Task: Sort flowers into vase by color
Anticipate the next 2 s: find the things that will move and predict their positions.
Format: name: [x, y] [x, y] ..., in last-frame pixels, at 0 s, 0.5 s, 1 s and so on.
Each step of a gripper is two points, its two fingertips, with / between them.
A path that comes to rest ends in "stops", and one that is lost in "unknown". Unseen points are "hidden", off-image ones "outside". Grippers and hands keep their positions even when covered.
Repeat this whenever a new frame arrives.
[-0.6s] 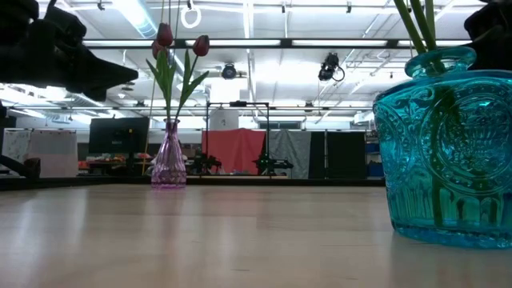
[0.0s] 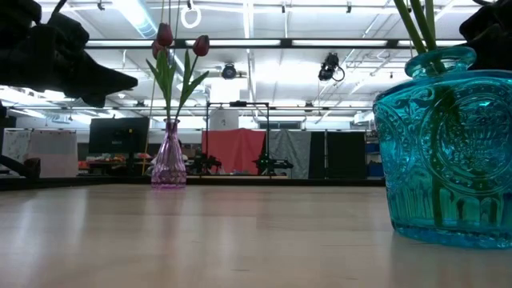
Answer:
robot's left gripper: [136, 83]/[136, 83] [115, 86]/[114, 86] [109, 79]/[108, 79] stops

